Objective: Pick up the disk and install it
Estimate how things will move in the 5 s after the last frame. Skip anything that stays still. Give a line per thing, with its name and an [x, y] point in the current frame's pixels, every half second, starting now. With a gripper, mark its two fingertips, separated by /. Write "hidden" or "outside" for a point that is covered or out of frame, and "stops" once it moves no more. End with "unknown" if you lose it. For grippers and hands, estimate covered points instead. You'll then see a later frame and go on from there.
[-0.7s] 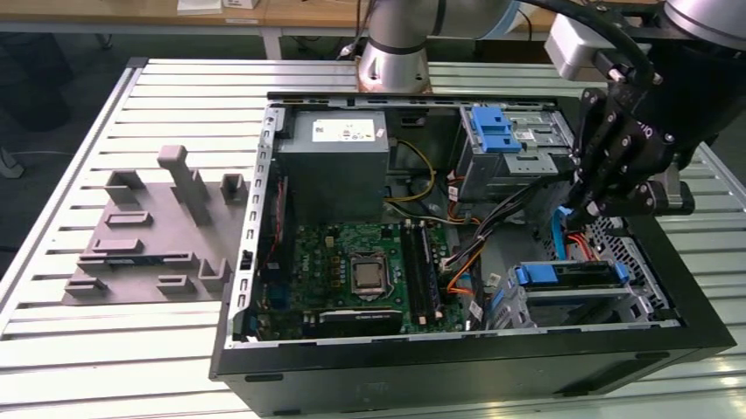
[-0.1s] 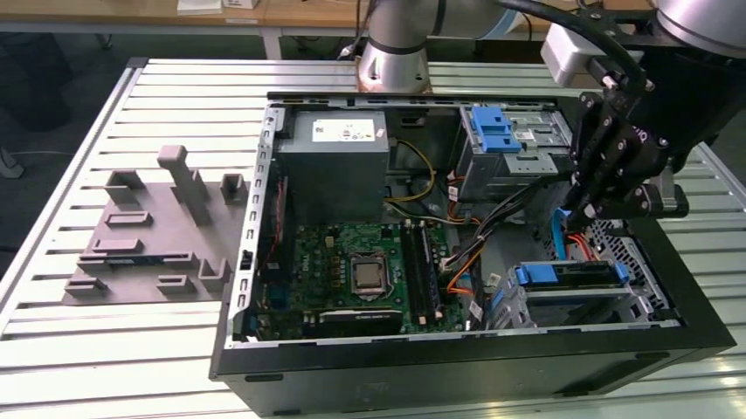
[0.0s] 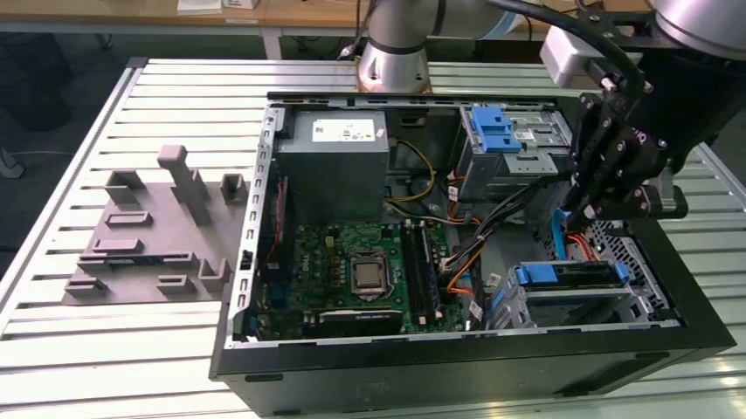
black robot gripper: [567, 230]/[565, 213] [566, 233]/[564, 216] [566, 237]/[563, 219] [566, 240]/[564, 223] [567, 244]/[565, 227] [568, 248]/[565, 232] [569, 256]/[566, 239] [571, 258]/[568, 242] [572, 259]/[570, 243] [571, 263]/[568, 247] [569, 267]/[567, 251]

